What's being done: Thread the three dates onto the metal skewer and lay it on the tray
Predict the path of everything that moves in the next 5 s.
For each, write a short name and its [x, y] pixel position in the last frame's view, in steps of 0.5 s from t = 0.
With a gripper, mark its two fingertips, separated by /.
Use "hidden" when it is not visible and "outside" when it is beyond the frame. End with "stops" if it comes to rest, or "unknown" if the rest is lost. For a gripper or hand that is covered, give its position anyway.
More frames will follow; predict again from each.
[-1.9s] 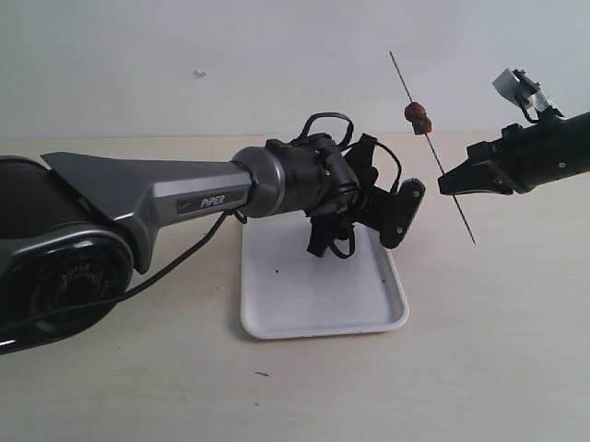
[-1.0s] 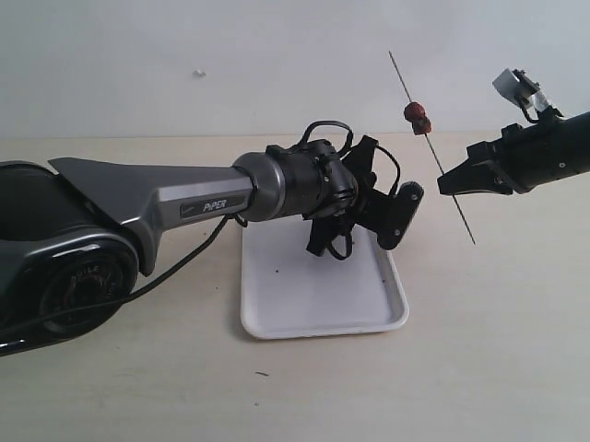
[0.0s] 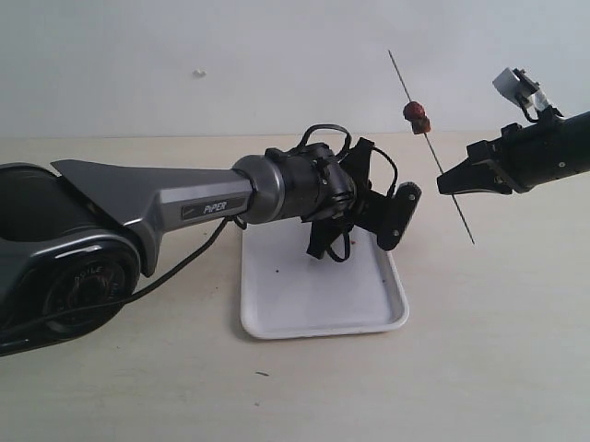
thin metal skewer: [431, 147] [431, 147] [431, 147] [431, 147] [431, 148] [413, 155] [374, 162] [342, 161] [334, 152] [330, 148] [329, 145]
dark red date: [420, 125] [420, 125] [420, 125] [420, 125] [420, 125] [400, 132] [359, 140] [329, 140] [322, 133] [319, 129] [318, 125]
dark red date: [414, 112] [414, 112] [414, 112] [414, 112] [413, 113] [391, 118] [349, 125] [317, 125] [311, 117] [308, 113] [307, 109]
robot's left gripper: [358, 196]/[348, 218] [355, 200]/[348, 216] [353, 203]/[348, 216] [351, 183]/[349, 197] [343, 168]/[346, 181] [324, 97]/[330, 96] [263, 39]/[267, 30] [260, 32]/[263, 24] [260, 32]/[263, 24] [261, 33]/[265, 24] [261, 36]/[268, 21]
robot's right gripper: [438, 187]/[438, 187] [437, 186]/[438, 187] [438, 186]/[439, 187] [438, 186]/[439, 187] [438, 186]/[438, 187] [429, 192]/[430, 192] [371, 222]/[372, 222] [361, 209]/[361, 209] [353, 200]/[353, 200] [346, 202]/[347, 202] [345, 199]/[346, 199]

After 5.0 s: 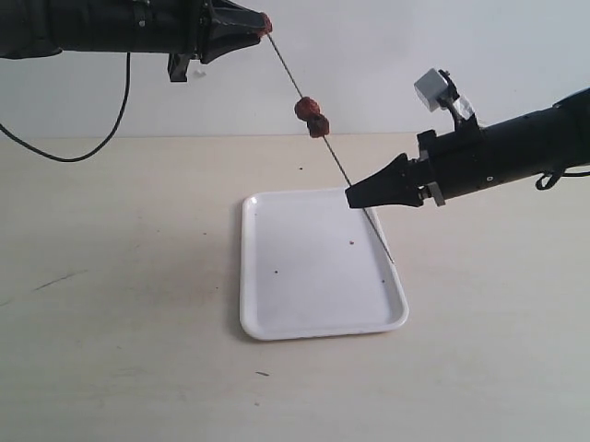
thin metal skewer: [329, 145] [327, 141] [328, 145] [328, 137] [328, 134] [328, 133] [326, 133] [317, 142] [311, 144] [313, 137] [313, 134]
dark red date: [318, 125] [317, 122] [317, 126] [318, 118] [318, 115] [318, 114] [316, 114] [305, 124] [300, 126] [302, 119] [303, 116]
dark red date: [307, 109] [306, 105] [306, 110] [307, 101] [308, 98] [308, 96] [306, 97] [294, 107] [289, 109] [292, 102] [292, 98]
small round red date: [263, 24] [264, 24] [265, 24] [269, 22] [270, 20] [270, 18] [267, 19] [252, 29] [246, 32] [251, 29] hidden
robot's left gripper: [261, 36]/[268, 21] [262, 37]/[269, 20] [262, 37]/[270, 20] [266, 41]/[274, 25] [263, 41]/[271, 26] [264, 39]/[272, 25] [262, 36]/[278, 5] [255, 30]/outside [267, 31]/[284, 0] [268, 33]/[282, 10] [271, 37]/[282, 22]
robot's right gripper: [345, 199]/[346, 199] [343, 195]/[344, 195] [344, 199]/[345, 199] [343, 192]/[343, 192] [342, 190]/[343, 190] [342, 186]/[342, 186] [342, 187]/[343, 187] [339, 194]/[340, 194] [328, 199]/[329, 199] [328, 192]/[328, 192] [327, 189]/[328, 189]

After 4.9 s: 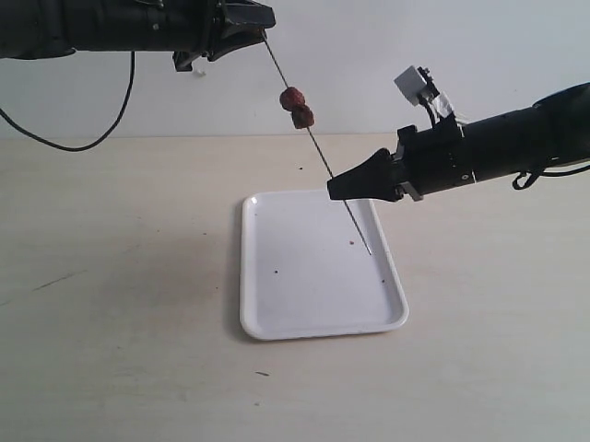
thin metal skewer: [313, 135] [313, 132] [313, 128] [313, 131] [313, 135] [313, 136] [313, 134] [313, 127] [317, 118] [328, 160] [337, 254]
dark red date: [302, 117] [303, 113] [303, 109] [303, 112] [302, 115] [302, 117] [304, 115] [306, 109] [309, 96] [318, 138] [325, 228]
dark red date: [292, 99] [293, 95] [294, 91] [293, 94] [292, 98] [292, 99] [296, 97] [299, 90] [304, 77] [310, 123] [319, 216]
small round red date: hidden hidden hidden hidden hidden [260, 32] [275, 46] [286, 54] [297, 57] [296, 98] [306, 195]
robot's left gripper: [269, 33]/[279, 17] [292, 53]/[304, 40] [292, 53]/[310, 32] [272, 42]/[294, 7] [261, 32]/[278, 4] [270, 26]/[277, 13] [288, 41]/[297, 30] [301, 58]/[311, 48] [301, 70]/[323, 46] [229, 43]/[236, 25] [212, 72]/[212, 72]
robot's right gripper: [327, 189]/[327, 189] [326, 186]/[327, 186] [325, 183]/[326, 183] [325, 180]/[325, 180] [326, 192]/[327, 192] [326, 193]/[327, 193] [324, 197]/[325, 197] [321, 185]/[322, 185] [321, 171]/[321, 171] [335, 205]/[336, 205] [345, 295]/[347, 295]

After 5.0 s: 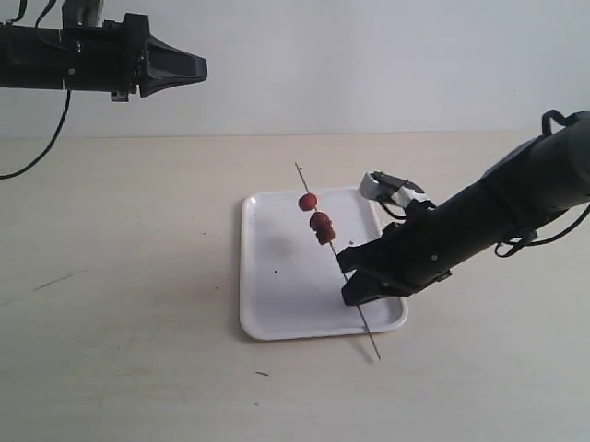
thin metal skewer: [337, 261] [321, 253] [325, 247] [324, 254] [321, 259] [321, 266] stops
dark red date: [325, 234] [316, 227] [323, 219] [320, 226] [314, 234] [316, 240] stops
dark red date: [320, 222] [314, 215] [321, 210] [318, 216] [312, 224] [314, 229] stops
small round red date: [307, 202] [311, 196] [317, 194] [314, 201] [310, 209] [311, 214] stops
robot's left gripper: [211, 73]/[211, 72] [139, 82]/[140, 82] [114, 89]/[115, 89] [134, 85]/[135, 85] [135, 85]/[135, 85] [135, 85]/[135, 85] [104, 61]/[104, 61] outside outside outside outside
robot's right gripper: [342, 298]/[343, 298] [316, 288]/[318, 288] [321, 279]/[322, 279] [318, 289]/[319, 290] [314, 287]/[326, 291] [310, 286]/[330, 293] [328, 253]/[352, 255] [381, 147]/[382, 147] [528, 127]/[529, 127] outside outside

